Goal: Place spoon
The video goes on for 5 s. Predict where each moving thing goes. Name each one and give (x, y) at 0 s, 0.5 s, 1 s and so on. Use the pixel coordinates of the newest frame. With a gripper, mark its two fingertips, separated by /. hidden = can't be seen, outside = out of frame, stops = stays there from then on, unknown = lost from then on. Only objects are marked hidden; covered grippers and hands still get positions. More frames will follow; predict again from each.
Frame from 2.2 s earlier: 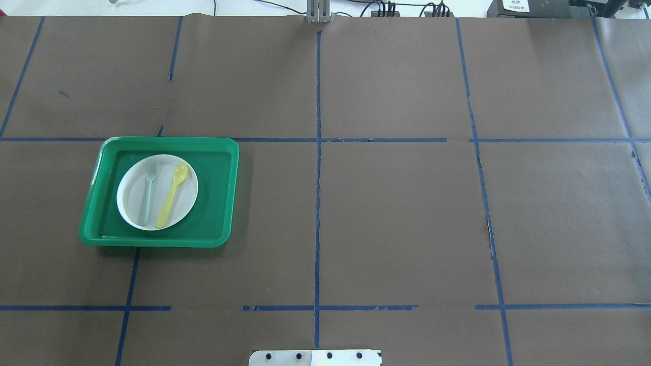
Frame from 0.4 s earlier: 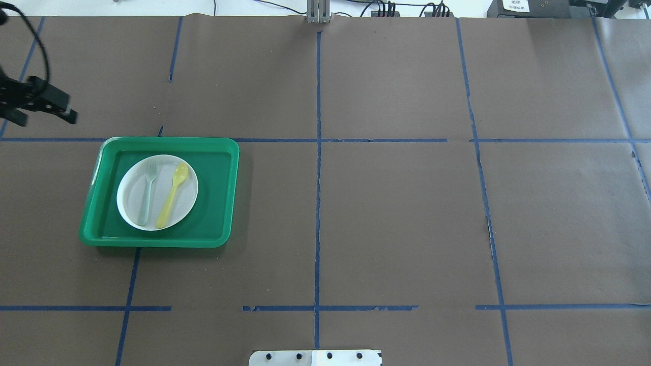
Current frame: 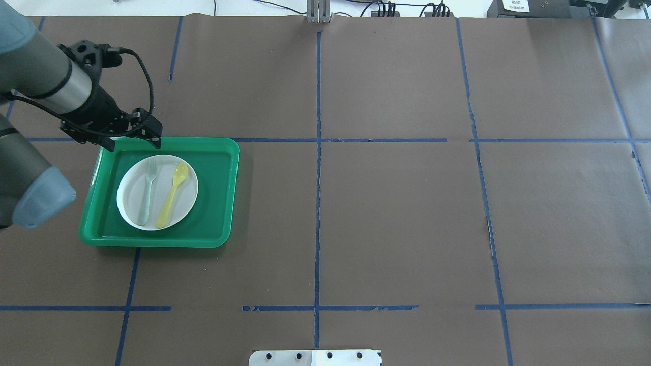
yellow plastic spoon: (173, 194) (173, 194) (173, 194) (173, 193) (173, 192) (173, 190) (174, 188) (180, 187) (192, 188) (204, 190) (206, 192)
robot's left gripper: (116, 149)/(159, 146) (149, 174)/(186, 172) (148, 187)/(179, 185) (154, 196)/(183, 194) (159, 198)/(184, 197) (170, 198)/(174, 198) (168, 195)/(172, 195) (184, 190)/(188, 190) (203, 192)/(207, 192) (205, 197)/(208, 196) (200, 197)/(214, 196)

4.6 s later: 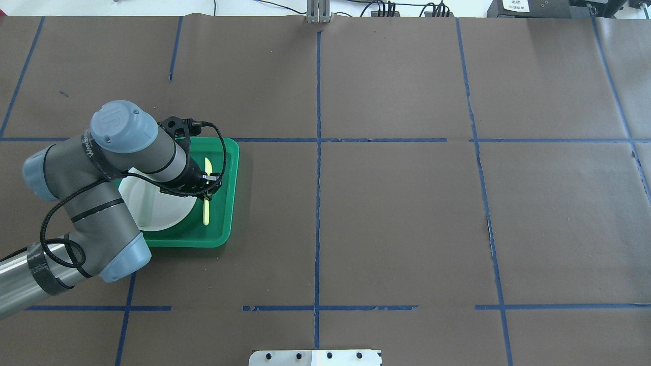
robot's left gripper: (205, 197)/(208, 197) (199, 197)/(215, 196) (199, 193)/(217, 192) (163, 153)/(202, 149) (85, 90)/(127, 98) outside/(8, 85) outside outside outside stops

